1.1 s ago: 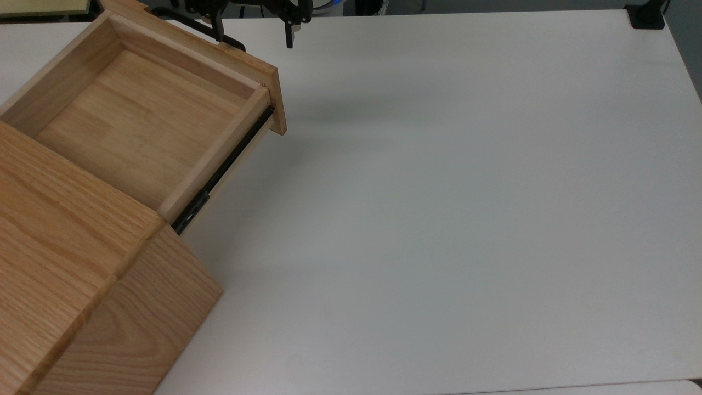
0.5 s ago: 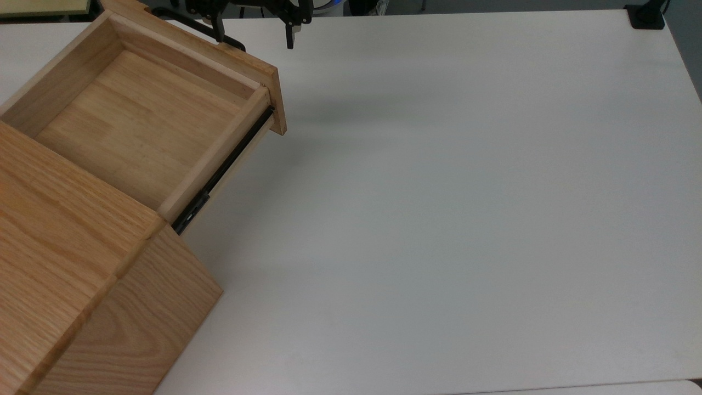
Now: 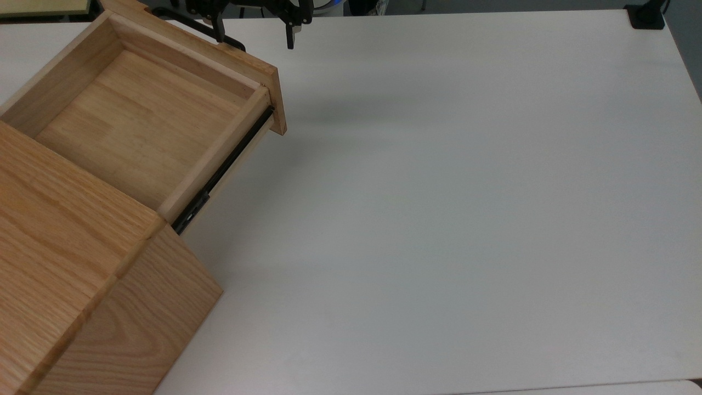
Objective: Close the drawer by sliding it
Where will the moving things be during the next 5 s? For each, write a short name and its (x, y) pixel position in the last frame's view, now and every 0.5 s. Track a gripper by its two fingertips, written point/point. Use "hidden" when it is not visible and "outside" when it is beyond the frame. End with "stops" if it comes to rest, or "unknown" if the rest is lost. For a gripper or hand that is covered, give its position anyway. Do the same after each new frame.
wooden drawer with black handle: (149, 121) (149, 121) (149, 121) (149, 121) (149, 121) (137, 134) (94, 181) (49, 230) (28, 254) (23, 260) (23, 260)
gripper: (226, 40)/(290, 47) (227, 39)/(291, 45) (232, 14)/(295, 13) outside (235, 7)/(237, 8) (218, 44)/(218, 45) (167, 87)/(167, 87) (126, 135)/(126, 135) (108, 163)/(108, 163) (119, 124)/(120, 125) (199, 47)/(230, 60)

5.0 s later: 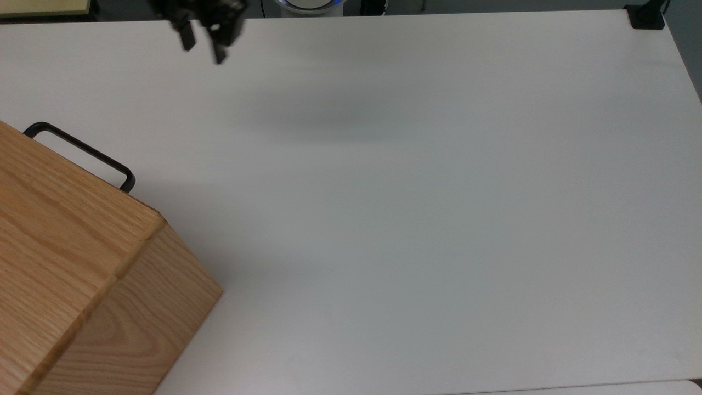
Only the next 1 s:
gripper: (195, 49)/(223, 62) (269, 16)/(331, 31) (264, 24)/(329, 25)

